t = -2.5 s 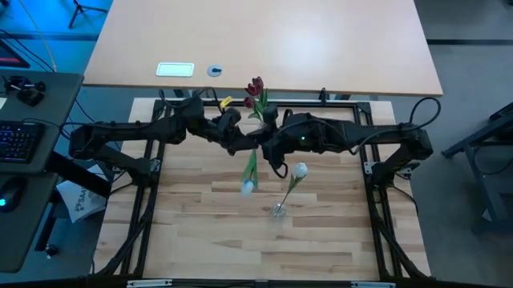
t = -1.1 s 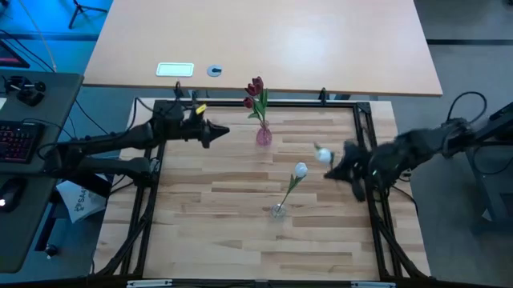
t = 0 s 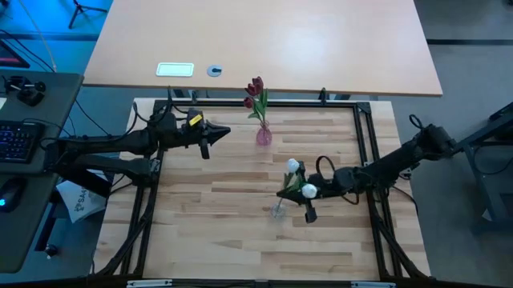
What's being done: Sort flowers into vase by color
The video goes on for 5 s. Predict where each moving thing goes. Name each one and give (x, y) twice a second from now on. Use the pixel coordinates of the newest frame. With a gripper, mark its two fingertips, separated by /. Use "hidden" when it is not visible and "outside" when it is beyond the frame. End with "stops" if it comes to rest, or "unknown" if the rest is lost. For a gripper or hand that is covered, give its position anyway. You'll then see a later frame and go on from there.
white tulip with green leaves: (296, 191) (291, 194) (292, 197) (300, 199) (306, 198) (312, 198) stops
clear glass vase: (278, 211) (278, 212) (282, 216) (285, 221) stops
robot's left gripper: (230, 129)/(230, 129) (230, 131)/(230, 131) (230, 130)/(230, 130) (230, 128)/(230, 128) (229, 125)/(229, 125) (228, 122)/(228, 122) (226, 113)/(226, 113) (226, 122)/(226, 122) (215, 136)/(215, 136) (211, 139)/(211, 139) (211, 139)/(211, 139)
robot's right gripper: (277, 194)/(277, 194) (276, 196)/(276, 196) (278, 204)/(278, 204) (298, 211)/(293, 197) (318, 201)/(312, 186) (337, 194)/(329, 181) (331, 136)/(333, 131) (308, 143)/(308, 142) (306, 133)/(306, 133) (314, 143)/(314, 143) (316, 160)/(316, 160)

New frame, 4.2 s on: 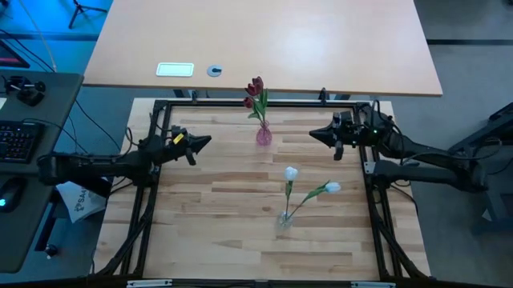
robot's left gripper: (212, 138)/(212, 138) (211, 139)/(211, 139) (211, 139)/(211, 139) (203, 137)/(203, 137) (200, 143)/(200, 143) (201, 147)/(201, 147) (202, 154)/(202, 154) (202, 155)/(202, 155) (202, 155)/(202, 155) (202, 165)/(202, 165) (202, 165)/(202, 165)
robot's right gripper: (309, 133)/(309, 133) (315, 152)/(315, 152) (318, 166)/(318, 166) (317, 169)/(317, 169) (315, 175)/(315, 175) (323, 171)/(323, 171) (324, 171)/(324, 171) stops

